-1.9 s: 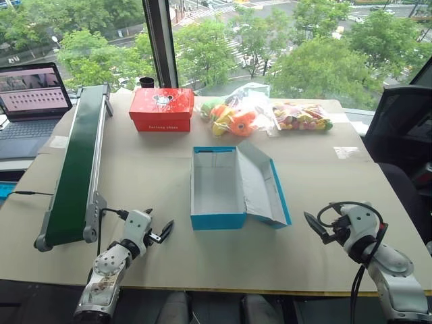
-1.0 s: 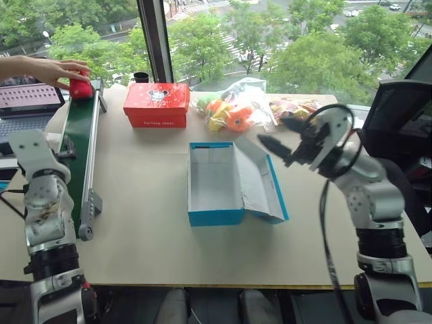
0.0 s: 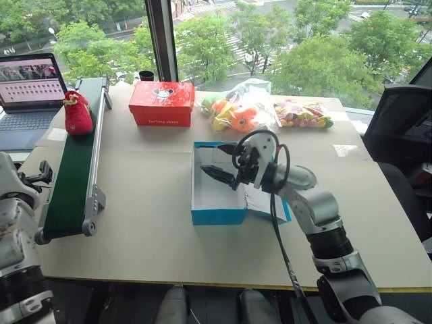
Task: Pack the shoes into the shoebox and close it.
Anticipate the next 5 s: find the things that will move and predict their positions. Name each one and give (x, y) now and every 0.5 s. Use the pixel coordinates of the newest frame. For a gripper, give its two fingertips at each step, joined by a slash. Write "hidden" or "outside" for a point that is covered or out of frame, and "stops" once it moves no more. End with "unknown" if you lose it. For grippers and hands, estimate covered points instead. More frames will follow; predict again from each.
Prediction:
red shoe: (78, 114) (73, 135) (69, 155) (125, 117) (195, 106) (235, 98) (246, 95) (245, 94) (221, 134) (234, 172) (241, 180)
blue shoebox with hinged lid: (236, 182) (236, 182) (236, 182) (241, 182) (236, 182) (234, 182) (234, 182) (232, 182) (236, 181) (244, 180) (246, 180)
left gripper: (17, 163)/(45, 161) (41, 145)/(68, 143) (56, 156)/(76, 155) (117, 116)/(130, 115) (188, 106)/(199, 106) (230, 100)/(240, 100) (238, 97)/(249, 97) (205, 101)/(227, 101) (167, 119)/(194, 125) (174, 127)/(201, 134) (175, 129)/(202, 136)
right gripper: (200, 167)/(217, 146) (198, 164)/(216, 144) (206, 162)/(225, 144) (213, 143)/(233, 133) (245, 101)/(257, 101) (246, 90)/(257, 93) (249, 91)/(257, 93) (250, 91)/(257, 92) (231, 134)/(236, 130) (239, 169)/(242, 165) (235, 168)/(247, 147)

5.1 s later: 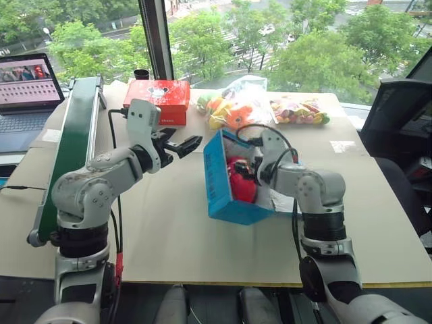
red shoe: (242, 180) (230, 182) (233, 183) (234, 183) (234, 183) (238, 183) (237, 183) (233, 182) stops
red shoe: hidden (73, 73) (83, 97) (80, 116) (75, 137) (92, 124) (143, 93) (192, 93) (234, 93) (236, 95) (227, 132)
left gripper: (175, 129)/(202, 136) (113, 146)/(138, 148) (74, 153)/(100, 152) (60, 149)/(86, 148) (62, 148)/(88, 148) (85, 134)/(104, 133) (139, 107)/(155, 106) (189, 107)/(203, 108) (231, 108)/(243, 111) (231, 109)/(244, 115) (173, 140)/(196, 157)
right gripper: (234, 166)/(248, 141) (205, 131)/(225, 119) (195, 161)/(212, 142) (191, 166)/(207, 146) (192, 165)/(209, 144) (196, 153)/(215, 134) (210, 115)/(228, 109) (226, 97)/(239, 96) (237, 83)/(246, 86) (238, 89)/(244, 89) (231, 128)/(236, 126)

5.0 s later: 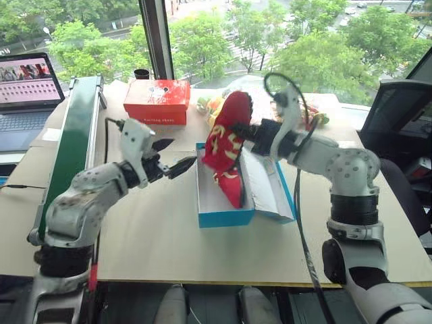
red shoe: (230, 182) (231, 182) (230, 185) (229, 189) (227, 187) stops
red shoe: (227, 132) (222, 166) (219, 185) (217, 196) (214, 192) (211, 192) stops
blue shoebox with hinged lid: (243, 184) (244, 184) (242, 187) (239, 190) (239, 187) stops
left gripper: (173, 140)/(196, 157) (168, 177)/(186, 201) (170, 195)/(186, 221) (171, 193)/(188, 220) (170, 183)/(186, 211) (162, 170)/(179, 199) (156, 156)/(175, 186) (161, 151)/(179, 181) (173, 152)/(186, 184) (153, 156)/(166, 184) (153, 157)/(165, 186)
right gripper: (231, 128)/(236, 126) (222, 161)/(226, 158) (216, 181)/(222, 172) (209, 181)/(219, 161) (210, 161)/(220, 146) (210, 166)/(215, 161) (194, 178)/(198, 174) (198, 176)/(202, 172) (224, 155)/(228, 152) (238, 142)/(242, 139) (214, 163)/(217, 160)

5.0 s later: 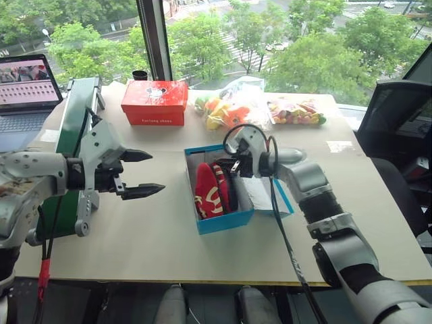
blue shoebox with hinged lid: (236, 187) (236, 187) (236, 187) (237, 187) (236, 187) (235, 187) (242, 176) (221, 185) (216, 187) (219, 189) (221, 187)
left gripper: (153, 157)/(165, 186) (150, 157)/(164, 186) (151, 155)/(165, 184) (161, 159)/(173, 188) (184, 160)/(188, 190) (183, 157)/(185, 187) (181, 155)/(184, 186) (175, 158)/(180, 189) (173, 165)/(184, 193) (178, 171)/(192, 198) (177, 170)/(196, 192)
right gripper: (214, 163)/(217, 160) (209, 156)/(213, 154) (203, 168)/(206, 166) (219, 149)/(223, 146) (274, 234)/(277, 231) (262, 229)/(265, 227) (265, 196)/(269, 193) (234, 175)/(238, 172) (191, 173)/(194, 171) (198, 173)/(203, 166) (257, 171)/(273, 152)

